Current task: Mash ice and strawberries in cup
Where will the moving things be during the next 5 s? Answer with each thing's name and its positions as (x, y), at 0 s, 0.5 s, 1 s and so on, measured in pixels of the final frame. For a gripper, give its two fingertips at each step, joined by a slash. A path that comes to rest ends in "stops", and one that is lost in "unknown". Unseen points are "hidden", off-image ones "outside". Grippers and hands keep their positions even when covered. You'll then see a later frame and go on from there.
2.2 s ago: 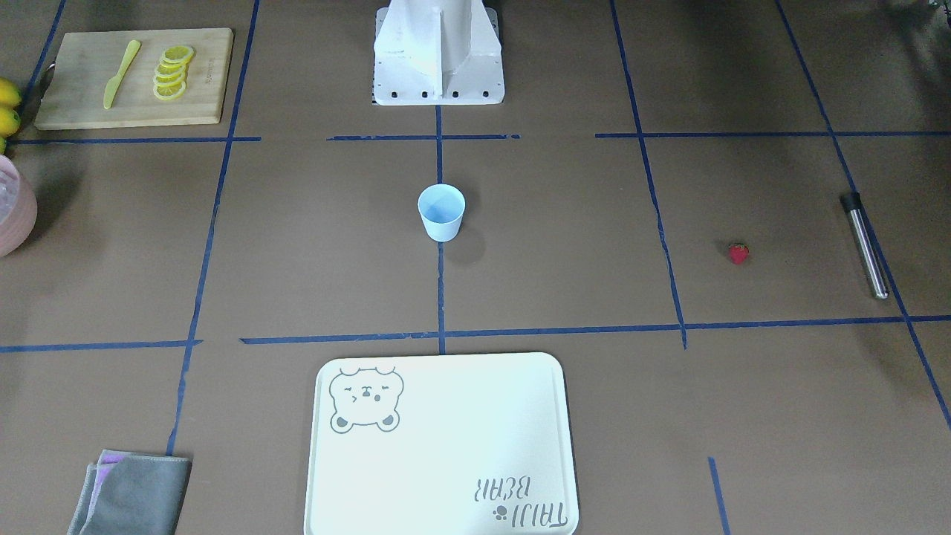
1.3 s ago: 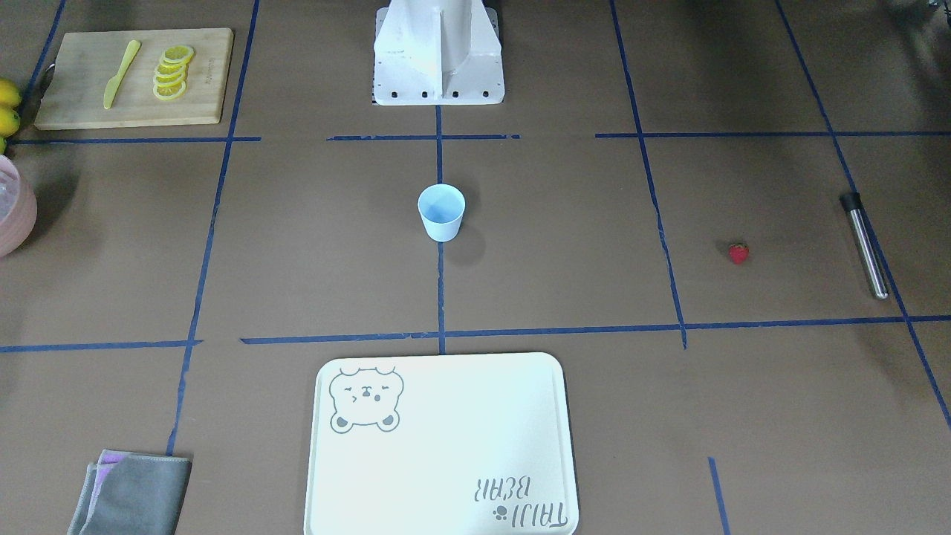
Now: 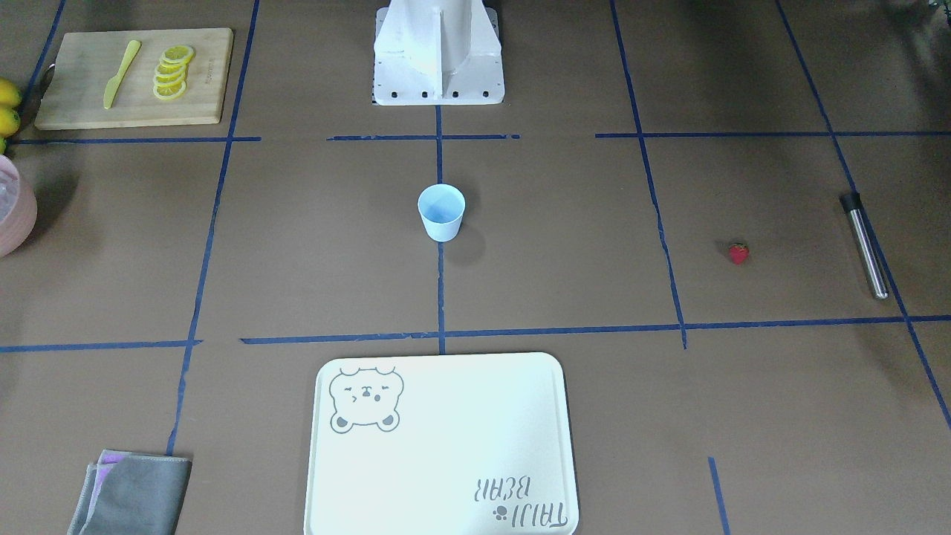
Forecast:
clear ice cube: hidden hidden hidden hidden (77, 213) (284, 194) (355, 195) (424, 197) (441, 197) (441, 203) (440, 213)
robot's right gripper: outside outside outside outside (92, 215)/(70, 222) (297, 201)/(276, 205) (425, 199)/(407, 200) (449, 204)/(432, 205) (450, 203)/(433, 203) (453, 202)/(432, 203) (464, 200)/(420, 201)

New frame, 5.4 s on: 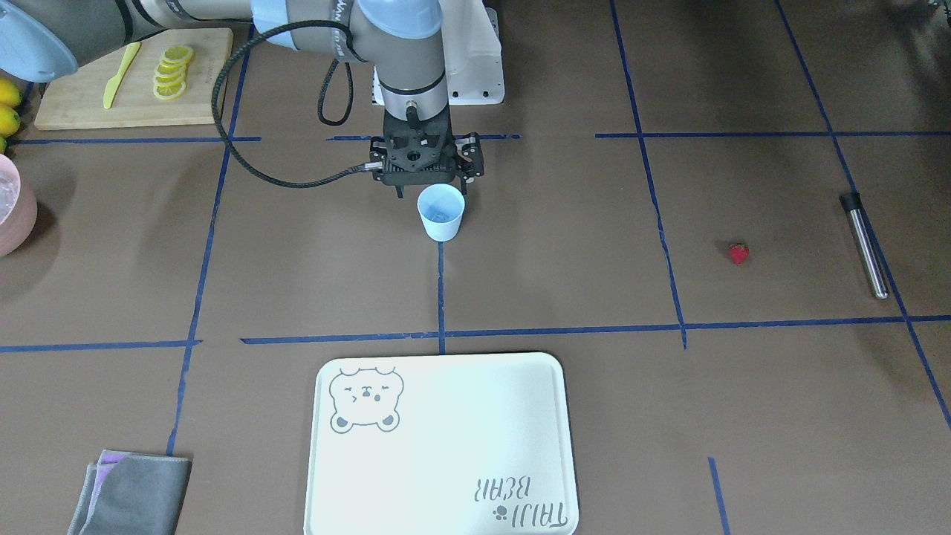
robot's right gripper: (460, 198)/(402, 200) (332, 195)/(268, 198) (156, 195)/(86, 197) outside outside outside outside outside outside outside outside

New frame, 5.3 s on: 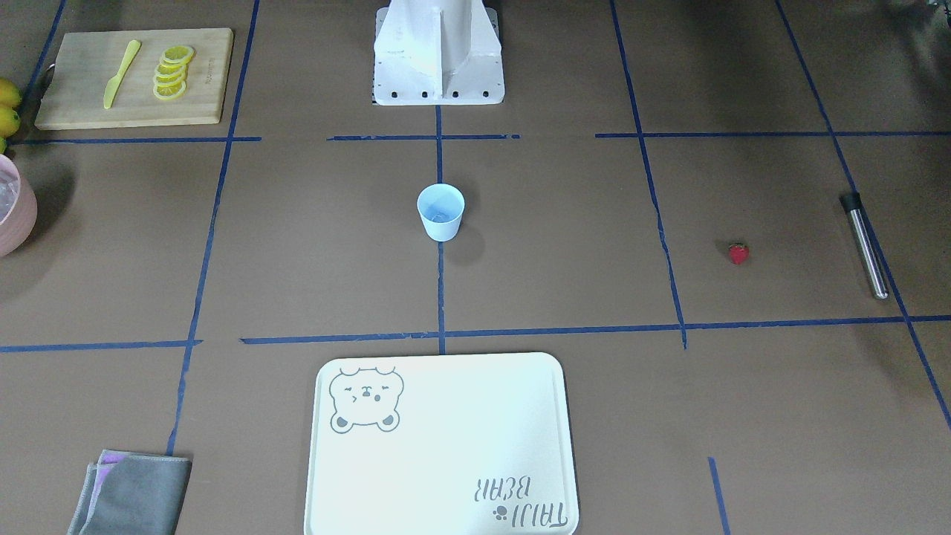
clear ice cube: hidden hidden hidden hidden hidden hidden (415, 195) (427, 198) (443, 203) (442, 208) (442, 213)
robot's right gripper: outside outside outside outside (7, 237)/outside (272, 226)/(255, 229) (409, 207)/(394, 207) (436, 205)/(421, 206) (451, 211)/(437, 212) (459, 208)/(435, 210) (468, 203)/(419, 206)

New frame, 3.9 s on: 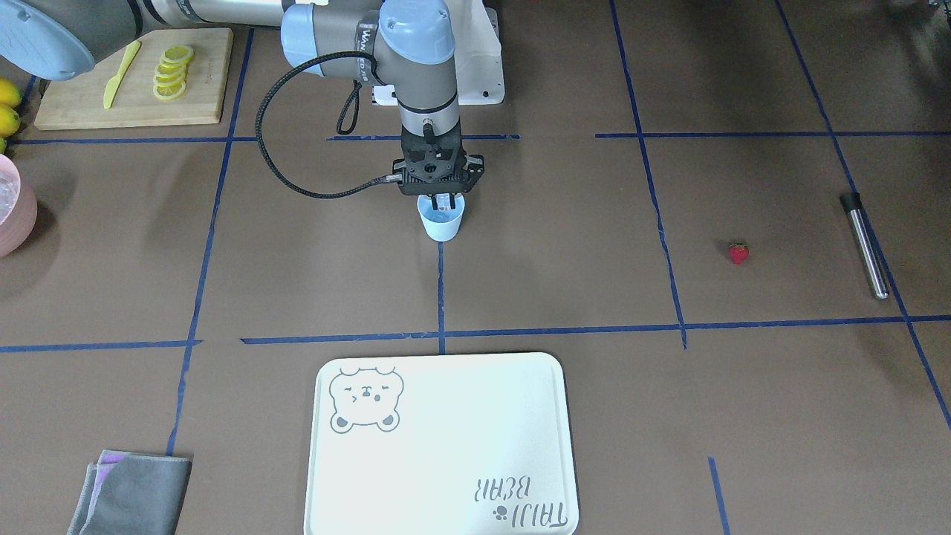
robot's right gripper: (450, 211)/(436, 212) (456, 209)/(438, 211) (467, 204)/(423, 207) (426, 199)/(367, 200) (296, 196)/(232, 194) (175, 208)/(104, 202) (60, 192)/outside outside outside outside outside

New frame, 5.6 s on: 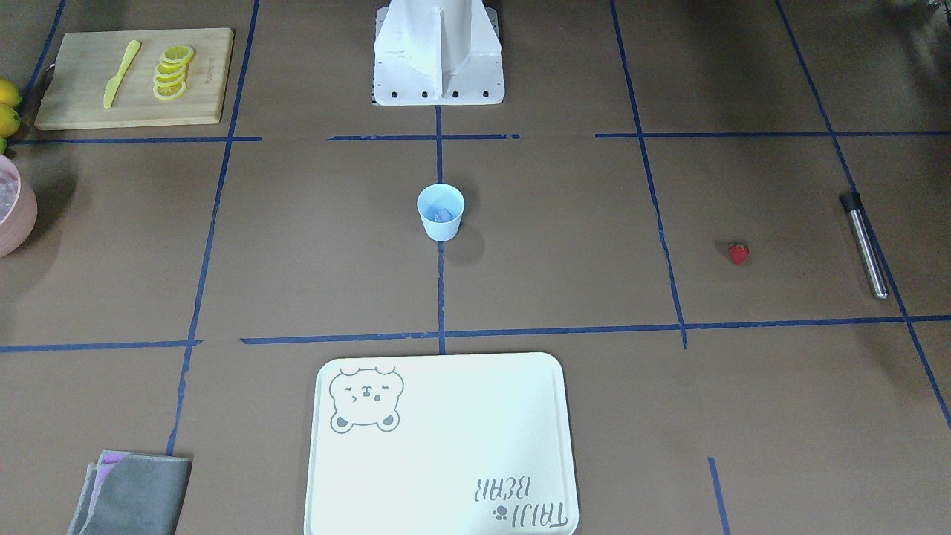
clear ice cube: hidden hidden hidden hidden hidden hidden hidden (292, 182) (349, 187) (406, 192) (434, 193)
robot's right gripper: outside outside outside outside outside outside (89, 205)/(73, 209) (303, 185)/(288, 187) (400, 190)/(387, 191) (432, 202)/(419, 203) (440, 199)/(427, 200)

